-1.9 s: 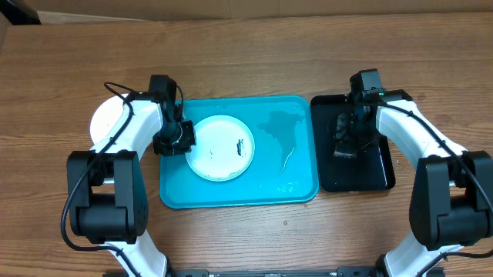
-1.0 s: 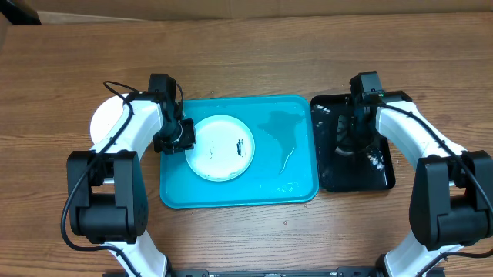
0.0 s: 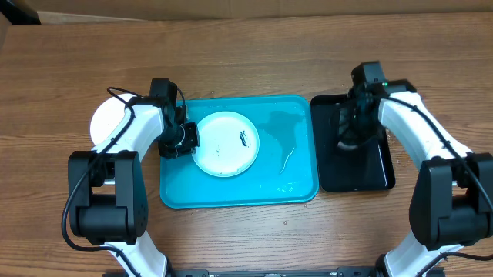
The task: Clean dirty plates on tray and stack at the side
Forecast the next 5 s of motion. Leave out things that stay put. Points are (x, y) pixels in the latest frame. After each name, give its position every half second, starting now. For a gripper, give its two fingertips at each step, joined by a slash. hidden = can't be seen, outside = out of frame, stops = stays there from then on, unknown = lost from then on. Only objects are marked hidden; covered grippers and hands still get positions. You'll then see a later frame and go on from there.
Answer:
light blue plate: (226, 144) (229, 145) (234, 147) (249, 150) (258, 152) stops
green sponge: (349, 135) (349, 140) (347, 129) (283, 132) (269, 145) (274, 150) (280, 150) (271, 152) (260, 148) (330, 125) (345, 131)
robot's left gripper: (192, 152)/(192, 152) (195, 152)/(195, 152) (201, 152)/(201, 152) (216, 154)/(216, 154) (227, 157)/(227, 157) stops
robot's right gripper: (352, 141)/(352, 141) (351, 147)/(352, 147) (352, 130)/(352, 130) (276, 132)/(276, 132) (274, 147)/(275, 147) (285, 158)/(285, 158) (287, 155)/(287, 155) (271, 162)/(271, 162) (257, 154)/(257, 154) (332, 133)/(332, 133) (356, 143)/(356, 143)

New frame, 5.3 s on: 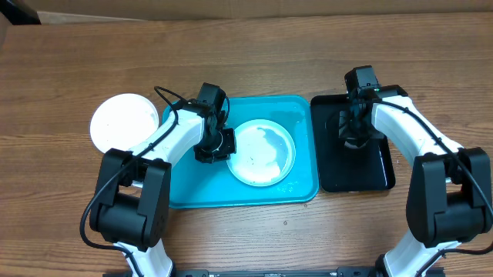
light blue plate: (261, 153) (260, 153) (257, 150) (272, 131) (300, 110) (330, 111) (360, 112) (376, 113) (367, 118) (312, 112) (198, 82)
robot's left gripper: (227, 158)/(227, 158) (221, 158)/(227, 157) (224, 157)/(224, 157) (216, 117)/(216, 117) (274, 108)/(274, 108) (325, 113)/(325, 113) (353, 108)/(353, 109) (356, 104)/(356, 104) (345, 103)/(345, 103) (314, 116)/(314, 116) (183, 78)/(183, 78)
robot's right gripper: (358, 141)/(360, 141) (353, 114)/(381, 115) (421, 102)/(461, 118) (434, 99)/(471, 119) stops

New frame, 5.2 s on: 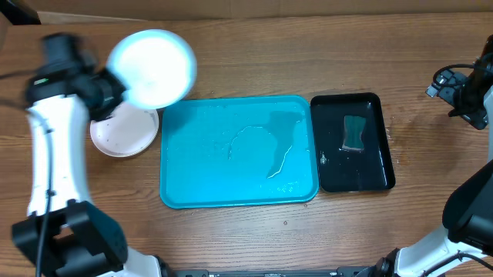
light blue plate: (152, 69) (81, 102) (94, 113) (104, 120) (114, 120) (114, 118) (120, 122) (123, 124) stops
robot's left gripper: (121, 98)/(121, 98) (63, 134)/(63, 133) (81, 150)/(81, 150) (79, 150)/(79, 149) (95, 145)/(95, 145) (91, 144)/(91, 144) (101, 145)/(114, 126) (111, 122)/(136, 99) stops
robot's right gripper: (434, 99)/(471, 119) (434, 99)/(471, 119) (434, 99)/(471, 119) (434, 99)/(471, 119) (434, 99)/(471, 119) (434, 99)/(471, 119) (434, 99)/(471, 119) (434, 99)/(471, 119) (434, 99)/(471, 119) (433, 98)/(470, 118) (414, 58)/(463, 74)

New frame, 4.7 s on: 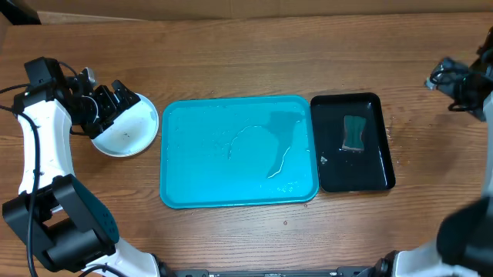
robot's left gripper: (113, 121)/(138, 99) (113, 121)/(138, 99) (113, 121)/(138, 99) (113, 121)/(138, 99) (113, 121)/(138, 99) (113, 121)/(138, 99) (113, 121)/(138, 99) (113, 121)/(138, 99) (105, 121)/(132, 100) (86, 96)/(129, 80) (104, 139)/(150, 129)
robot's right gripper: (432, 83)/(472, 103) (394, 60)/(447, 70) (425, 74)/(488, 83) (411, 120)/(464, 118) (372, 145)/(414, 141) (360, 156)/(401, 154) stops

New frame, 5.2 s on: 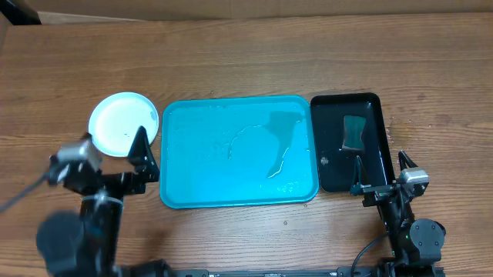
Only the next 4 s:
robot's left gripper: (96, 133)/(146, 127) (88, 155)/(146, 158) (111, 153)/(156, 150) (128, 168)/(167, 161) stops

